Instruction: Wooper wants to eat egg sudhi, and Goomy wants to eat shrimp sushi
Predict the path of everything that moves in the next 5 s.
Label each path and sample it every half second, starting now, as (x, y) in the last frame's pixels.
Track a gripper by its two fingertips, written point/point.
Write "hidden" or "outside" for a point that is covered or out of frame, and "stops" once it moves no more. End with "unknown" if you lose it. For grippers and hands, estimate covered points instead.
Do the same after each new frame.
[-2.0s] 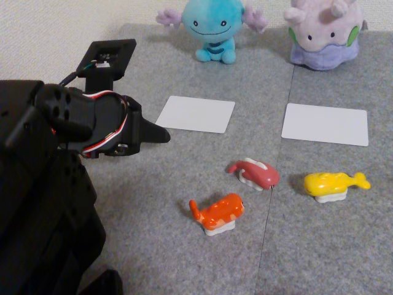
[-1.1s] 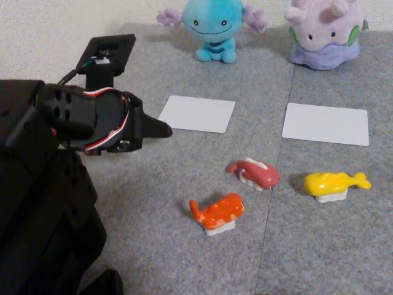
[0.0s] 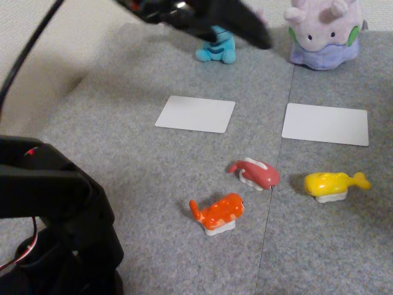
yellow fish-shaped sushi toy: (334, 186) (334, 186) (334, 186) (334, 186) (334, 186) (328, 183) (273, 135) (186, 57) (174, 65) (181, 93) (188, 105)
gripper: (220, 47)/(250, 49) (278, 132)/(309, 144) (297, 162)/(327, 176) (314, 171)/(342, 186) (311, 190)/(337, 206) (314, 190)/(315, 192) (297, 122)/(299, 123) (171, 45)/(173, 45) (171, 90)/(173, 90) (178, 116)/(180, 116) (191, 117)/(192, 117)

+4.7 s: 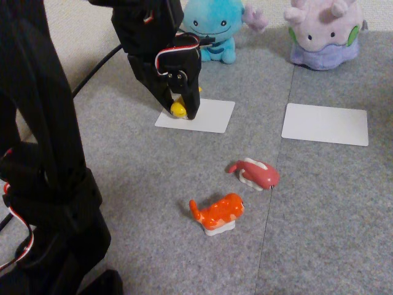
yellow fish-shaped sushi toy: (184, 104) (190, 106) (195, 107) (196, 106) (196, 106) (196, 106) hidden hidden hidden hidden hidden
gripper: (180, 116)/(182, 117) (190, 117)/(192, 117) (190, 118)/(199, 119) (181, 109)/(192, 110) (172, 88)/(184, 90) (201, 106)/(216, 110) (193, 175)/(218, 186) (200, 207)/(231, 221) (206, 210)/(237, 223) (197, 217)/(227, 228) (199, 216)/(221, 224)

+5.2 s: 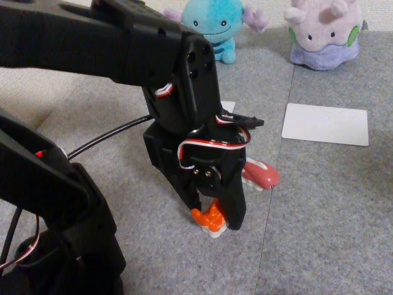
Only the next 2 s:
orange shrimp sushi toy: (215, 214) (214, 203) (213, 192) (236, 124) (254, 66)
gripper: (201, 216)/(220, 223) (201, 214)/(204, 215) (201, 214)/(203, 214) (236, 136)/(238, 136) (255, 57)/(257, 57)

